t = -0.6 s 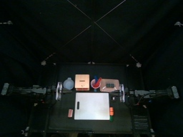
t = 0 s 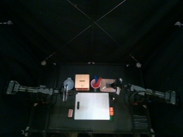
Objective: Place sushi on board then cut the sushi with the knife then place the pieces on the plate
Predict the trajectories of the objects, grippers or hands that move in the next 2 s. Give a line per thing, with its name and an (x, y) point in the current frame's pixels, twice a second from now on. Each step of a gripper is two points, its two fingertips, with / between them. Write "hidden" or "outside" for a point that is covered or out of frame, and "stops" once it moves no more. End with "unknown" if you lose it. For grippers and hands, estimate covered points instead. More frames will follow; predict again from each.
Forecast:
robot's right gripper: (109, 86)/(109, 85) (109, 86)/(110, 81) (108, 87)/(109, 81) (108, 88)/(109, 82) (108, 88)/(109, 84)

